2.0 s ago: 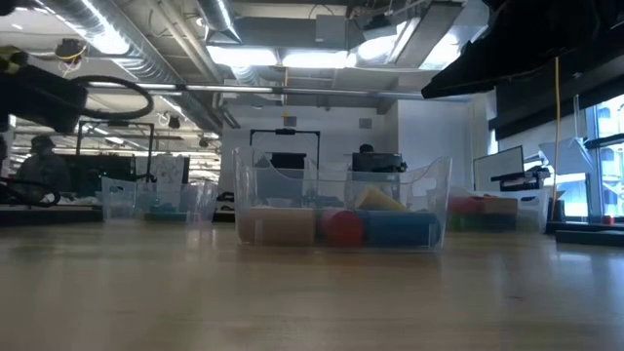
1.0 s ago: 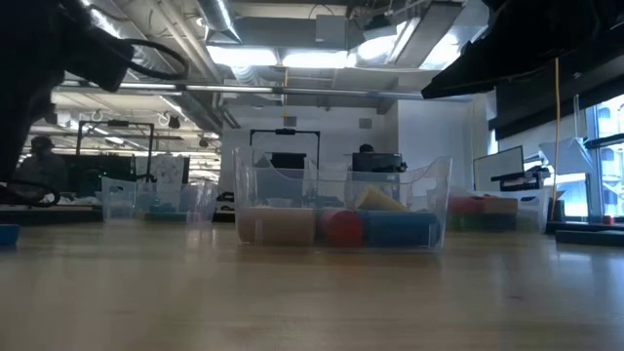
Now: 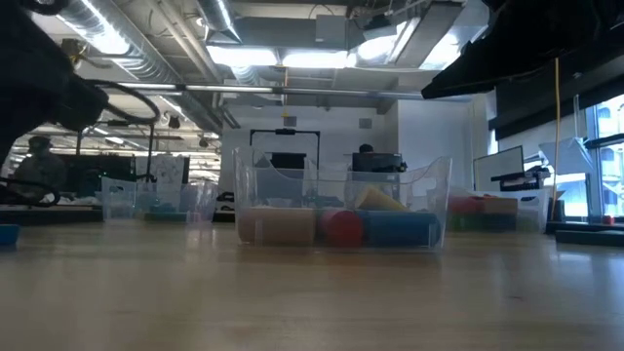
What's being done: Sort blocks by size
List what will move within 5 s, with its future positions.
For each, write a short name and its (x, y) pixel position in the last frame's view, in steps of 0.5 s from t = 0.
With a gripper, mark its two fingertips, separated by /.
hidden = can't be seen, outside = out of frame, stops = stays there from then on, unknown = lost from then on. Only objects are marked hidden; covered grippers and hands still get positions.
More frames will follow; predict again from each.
blue flat block: (6, 235) (6, 235) (5, 235) (4, 236) (9, 226) (58, 168) (160, 124) (171, 138) (172, 169) (169, 203) (169, 210)
robot's left gripper: outside outside outside outside outside (73, 174)/(81, 169) (179, 115)/(189, 112) (181, 127)/(192, 129) (172, 145)/(189, 148) (240, 101)/(253, 98) (262, 71)/(269, 59)
robot's right gripper: (433, 84)/(424, 96) (433, 84)/(424, 96) (434, 84)/(424, 96) (434, 84)/(424, 96) (434, 84)/(424, 96) (433, 84)/(424, 96) (418, 78)/(420, 85) (415, 78)/(425, 81) (415, 78)/(425, 81) (432, 85)/(434, 89) (533, 101)/(537, 123)

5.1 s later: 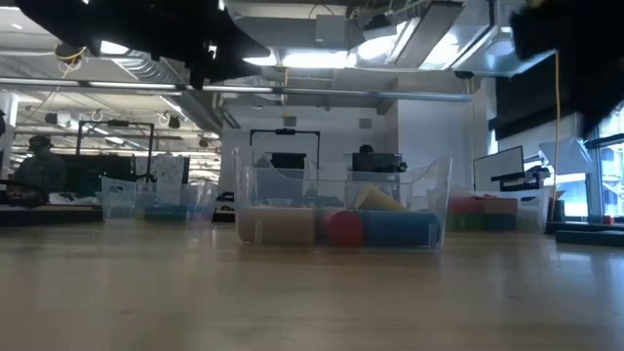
robot's left gripper: (262, 67)/(269, 54) (263, 59)/(269, 44) (263, 58)/(269, 44) (263, 59)/(269, 45) (264, 57)/(269, 43) stops
robot's right gripper: (580, 108)/(589, 136) outside outside outside (565, 157)/(563, 159) (590, 200)/(581, 206) (576, 255)/(553, 245) (581, 269)/(569, 262) (572, 257)/(565, 254) (569, 248)/(563, 246) (592, 255)/(576, 252)

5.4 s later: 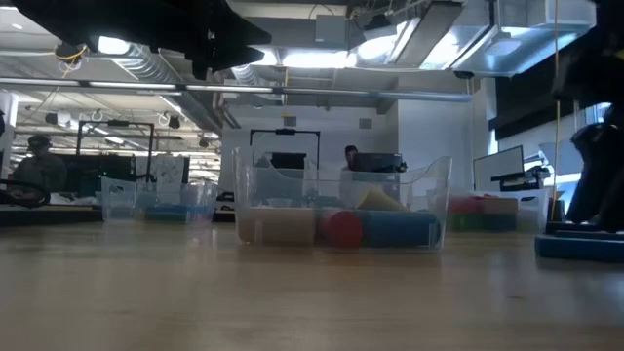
blue flat block: (588, 249) (588, 249) (582, 248) (581, 248) (583, 247) (535, 215) (455, 161) (375, 107) (294, 111) (229, 133) (198, 158)
robot's left gripper: (265, 54)/(270, 39) (265, 54)/(270, 39) (265, 55)/(270, 41) (265, 55)/(270, 41) (265, 55)/(270, 41) (265, 55)/(270, 41) (265, 55)/(270, 41) (243, 32)/(246, 15) (208, 3)/outside stops
robot's right gripper: (599, 225)/(575, 220) (589, 259)/(568, 257) (586, 264)/(574, 261) (586, 257)/(571, 255) (590, 252)/(575, 249) (587, 234)/(574, 235) (520, 118)/(513, 124) (376, 91)/(380, 96) (288, 114)/(296, 118) (213, 126)/(223, 129) (199, 135)/(209, 137)

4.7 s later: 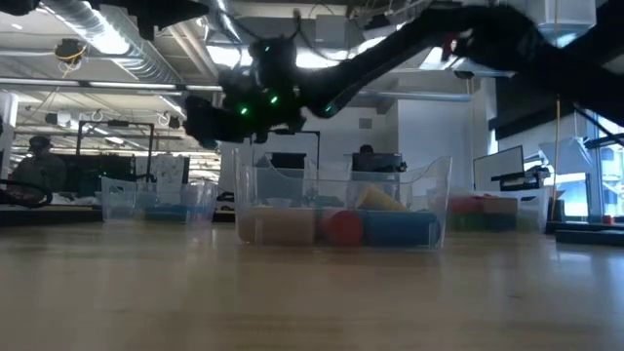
blue flat block: (207, 137) (192, 173) (179, 202) stops
robot's right gripper: (197, 132)/(207, 134) (201, 142)/(212, 147) (215, 129)/(233, 132) (274, 81)/(287, 83) (349, 64)/(357, 64) (404, 67)/(411, 64) (509, 136)/(520, 132) (553, 205)/(565, 199) (576, 241)/(587, 235) (576, 244)/(583, 240) (567, 240)/(570, 238)

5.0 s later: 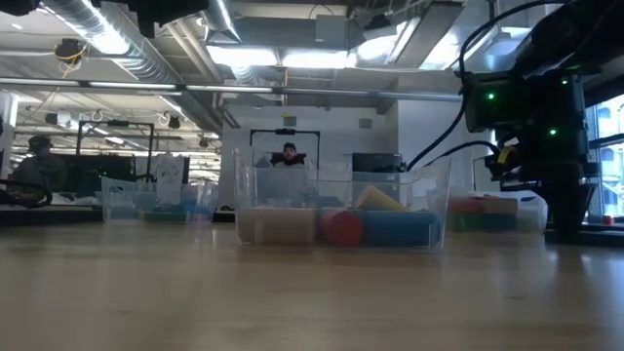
dark green flat block: (586, 238) (575, 237) (549, 235) (537, 238) (534, 238) (532, 238) (531, 238) (522, 230) (507, 216) (466, 158) (420, 124)
robot's right gripper: (567, 240)/(570, 238) (564, 238)/(567, 237) (525, 215)/(529, 215) (514, 218)/(524, 217) (512, 232)/(527, 228) (518, 248)/(529, 246) (517, 245)/(523, 244) (513, 243)/(520, 242) (488, 218)/(493, 216) (448, 161)/(453, 160) (404, 126)/(410, 127)

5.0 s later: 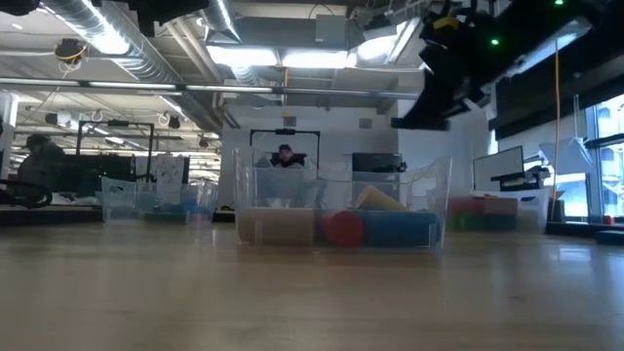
dark green flat block: (420, 124) (345, 127) (270, 130) (222, 137) (199, 159) (165, 209) stops
robot's right gripper: (404, 126)/(410, 127) (329, 116)/(336, 120) (254, 124)/(261, 127) (208, 127)/(216, 130) (202, 140)/(211, 143) (199, 142)/(219, 148) (231, 106)/(249, 110) (265, 101)/(281, 103) (356, 118)/(370, 120) (453, 131)/(462, 135) (506, 163)/(519, 163)

